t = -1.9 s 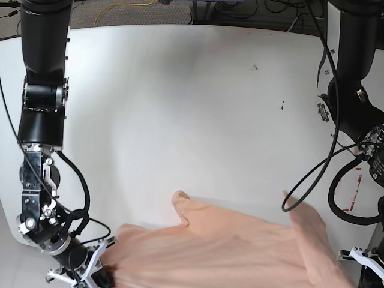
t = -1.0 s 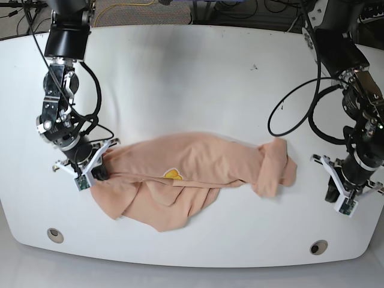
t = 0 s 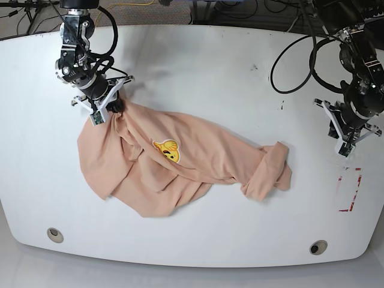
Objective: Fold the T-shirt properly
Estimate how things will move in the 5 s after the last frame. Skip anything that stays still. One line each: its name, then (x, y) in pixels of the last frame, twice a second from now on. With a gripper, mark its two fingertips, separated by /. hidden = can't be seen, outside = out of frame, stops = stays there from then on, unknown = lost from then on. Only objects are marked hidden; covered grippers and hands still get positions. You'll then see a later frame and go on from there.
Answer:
peach T-shirt with emoji print: (168, 161) (169, 157) (171, 154) (171, 153) (171, 153) (171, 153) (171, 153) (172, 153) (178, 149) (182, 146) (183, 145)
robot's left gripper: (330, 138)/(329, 138) (331, 136)/(330, 136) (339, 141)/(322, 132) (338, 145)/(319, 136) (337, 145)/(317, 136) (337, 144)/(317, 134) (337, 144)/(317, 134) (337, 144)/(317, 134) (332, 148)/(312, 139) (316, 164)/(296, 161) (295, 168)/(272, 164)
robot's right gripper: (121, 111)/(120, 112) (137, 97)/(136, 98) (155, 92)/(136, 99) (159, 127)/(127, 142) (145, 178)/(116, 186) (124, 199)/(99, 202) (121, 179)/(96, 181) (129, 174)/(106, 176) (128, 171)/(126, 171) (135, 165)/(134, 165) (136, 163)/(135, 163)

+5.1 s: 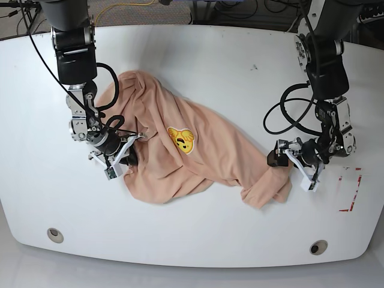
peach T-shirt with emoji print: (184, 145) (188, 138) (189, 133) (188, 162) (200, 230) (179, 259) (160, 226) (117, 202) (106, 197) (111, 198) (121, 196)
robot's left gripper: (294, 168)/(271, 166) (273, 167)/(268, 167) (273, 173)/(272, 173) (297, 212)/(296, 212) (338, 263)/(337, 263) outside outside outside outside (365, 271)/(364, 271) (366, 241)/(366, 241)
robot's right gripper: (136, 162)/(135, 162) (141, 155)/(140, 156) (142, 144)/(141, 145) (115, 181)/(114, 181) (85, 235)/(83, 236) (65, 286)/(64, 287) outside (65, 284)/(64, 285) (74, 274)/(73, 274) (92, 270)/(90, 271) (140, 244)/(139, 245)

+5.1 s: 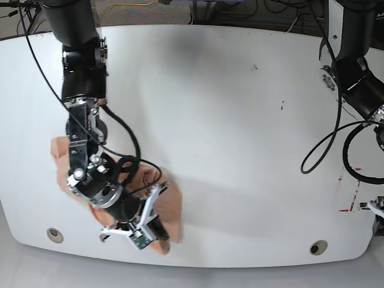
peach T-shirt with emoji print: (123, 195) (176, 180) (202, 171) (212, 165) (221, 159) (224, 157) (223, 157) (217, 157) (227, 155) (234, 153) (234, 153)
robot's left gripper: (375, 237)/(375, 237) outside outside (374, 194)/(355, 190) (337, 151)/(319, 146) (313, 131)/(296, 127) (300, 130)/(284, 126) (279, 126)/(278, 126) (299, 132)/(298, 132) (303, 132)/(302, 132) (303, 132)/(302, 131)
robot's right gripper: (162, 237)/(161, 238) (256, 193)/(255, 195) (284, 140)/(272, 157) (258, 154)/(232, 181) (213, 160)/(185, 181) (194, 164)/(163, 182) (169, 172)/(138, 187) (146, 174)/(116, 184) (134, 149)/(105, 158) (144, 120)/(115, 128) (149, 118)/(122, 123)

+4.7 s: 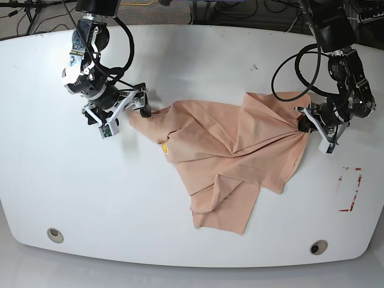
peach T-shirt with emoji print: (234, 153) (234, 153) (234, 153) (233, 156) (230, 173) (229, 193) (235, 226) (230, 250) (219, 267) (243, 237) (245, 188)
robot's left gripper: (303, 132)/(302, 132) (303, 132)/(302, 131) (303, 131)/(302, 131) (303, 133)/(302, 133) (320, 174)/(318, 173) (341, 234)/(340, 233) outside outside outside outside (366, 192)/(365, 192)
robot's right gripper: (147, 118)/(119, 125) (149, 119)/(123, 124) (148, 123)/(128, 126) (138, 123)/(136, 124) (127, 145)/(125, 146) (101, 201)/(99, 201) (84, 264)/(82, 265) outside outside (87, 272)/(85, 273) (113, 164)/(111, 165)

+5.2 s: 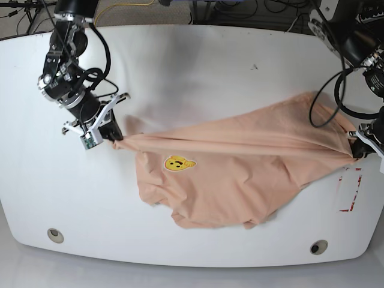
peach T-shirt with emoji print: (240, 163) (237, 142) (238, 135) (240, 130) (247, 125) stops
robot's left gripper: (357, 158)/(357, 159) (352, 126)/(351, 126) (360, 105)/(360, 105) (360, 91)/(359, 91) (370, 92)/(354, 91) (374, 95)/(357, 94) (379, 96)/(361, 95) (378, 95)/(361, 95) (382, 98)/(365, 98) stops
robot's right gripper: (118, 140)/(116, 141) (128, 101)/(127, 102) (131, 87)/(130, 88) (132, 84)/(131, 84) (141, 79)/(115, 89) (139, 108)/(113, 118) (129, 153)/(105, 159) (131, 171)/(109, 172) (150, 168)/(129, 171) (156, 161)/(135, 163) (161, 157)/(142, 159)

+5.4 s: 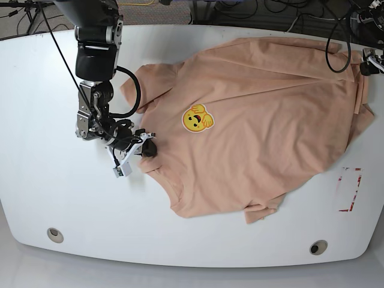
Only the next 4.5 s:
peach T-shirt with emoji print: (248, 122) (248, 122) (248, 122) (248, 122) (246, 121) (233, 127) (209, 144) (190, 159) (187, 160) (187, 160)
robot's left gripper: (380, 75)/(364, 76) (364, 59)/(349, 61) (350, 65)/(335, 65) (337, 67)/(336, 67) (341, 74)/(339, 74) (343, 113)/(341, 113) (361, 164)/(359, 164) (357, 208)/(353, 207) (317, 154)/(298, 146) (280, 122)/(263, 112)
robot's right gripper: (153, 153)/(151, 154) (154, 153)/(151, 154) (154, 153)/(151, 154) (154, 153)/(151, 154) (151, 150)/(148, 151) (140, 159)/(137, 161) (106, 193)/(103, 195) (91, 220)/(87, 221) (97, 202)/(94, 203) (105, 192)/(102, 193)

